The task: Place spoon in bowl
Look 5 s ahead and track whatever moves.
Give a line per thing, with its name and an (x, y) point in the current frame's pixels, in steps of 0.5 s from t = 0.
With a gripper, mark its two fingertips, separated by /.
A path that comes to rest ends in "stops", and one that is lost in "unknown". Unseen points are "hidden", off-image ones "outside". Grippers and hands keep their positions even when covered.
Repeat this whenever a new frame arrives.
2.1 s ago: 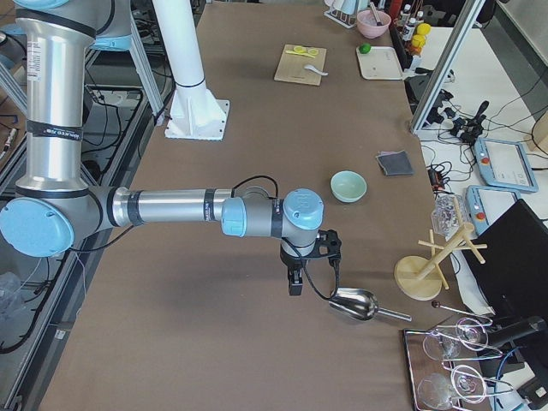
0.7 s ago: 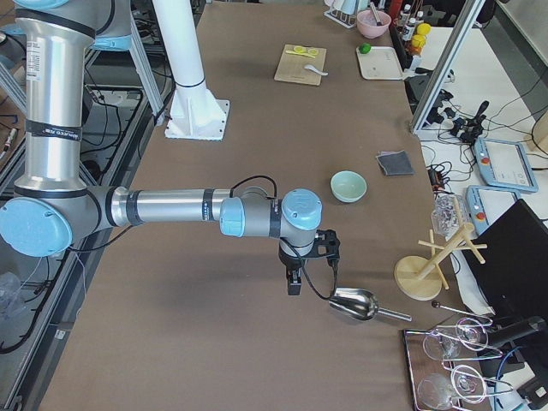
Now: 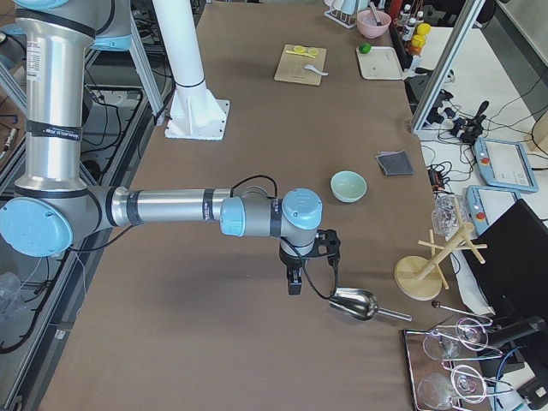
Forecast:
pale green bowl: (348, 186) (348, 186) (348, 186) (348, 186) (348, 186) (348, 186) (348, 186) (348, 186) (349, 181) (349, 169) (350, 157)
robot's left gripper: outside outside outside (321, 1)/(315, 8) (322, 23)/(317, 29) (322, 35)/(317, 41) stops
robot's right gripper: (290, 260)/(292, 289) (290, 261)/(292, 290) (292, 259)/(294, 289) (308, 242)/(313, 271) (314, 226)/(322, 253) (322, 219)/(332, 243) (335, 195)/(342, 217) (347, 183)/(351, 203) (346, 191)/(350, 210) (345, 201)/(346, 207) (347, 176)/(347, 177)

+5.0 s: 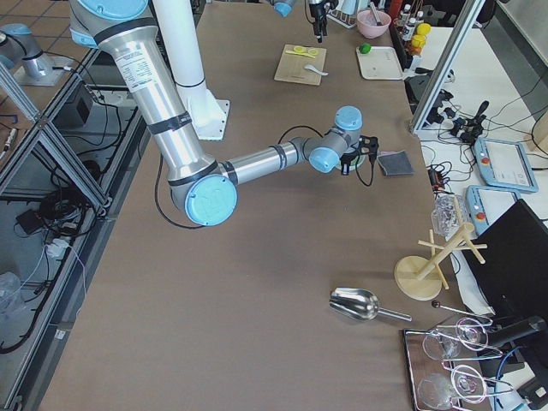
pale green bowl: (350, 156) (331, 126) (316, 113) (306, 110) stops
robot's left gripper: (324, 37)/(320, 43) (324, 37)/(319, 44) (321, 42)/(316, 48) (314, 52)/(308, 58) (313, 59)/(307, 66) (316, 59)/(309, 67) (316, 62)/(308, 69) (314, 64)/(307, 71) (313, 66)/(307, 72) (310, 67)/(307, 70) (311, 65)/(309, 67)
robot's right gripper: (346, 172)/(346, 173) (325, 139)/(325, 140) (308, 120)/(308, 121) (303, 121)/(302, 123) (309, 109)/(304, 123) (315, 116)/(312, 133) (326, 130)/(325, 149) (333, 142)/(335, 164) (334, 150)/(337, 173) (340, 155)/(342, 179) (332, 195)/(336, 222)

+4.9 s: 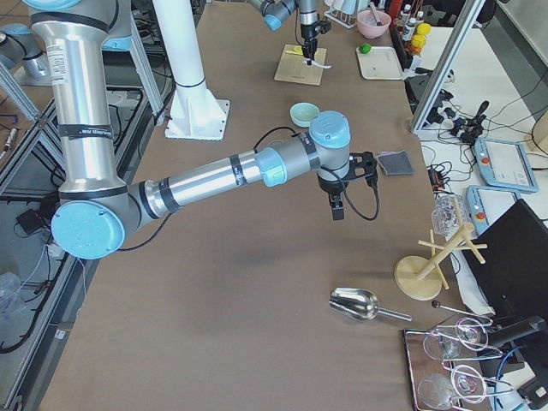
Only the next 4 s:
white spoon: (318, 64) (315, 82) (312, 100) (309, 115) stops
robot's left gripper: (311, 64)/(308, 66) (302, 85)/(300, 87) (300, 103)/(298, 106) (307, 103)/(304, 108) (318, 71)/(312, 79) (324, 28)/(316, 36) outside outside outside
robot's right gripper: (335, 186)/(339, 213) (320, 218)/(325, 247) (313, 226)/(317, 256) (311, 229)/(314, 259) (302, 238)/(303, 268) (283, 254)/(283, 285) (276, 251)/(275, 283) (282, 245)/(282, 275) (282, 246)/(282, 275)

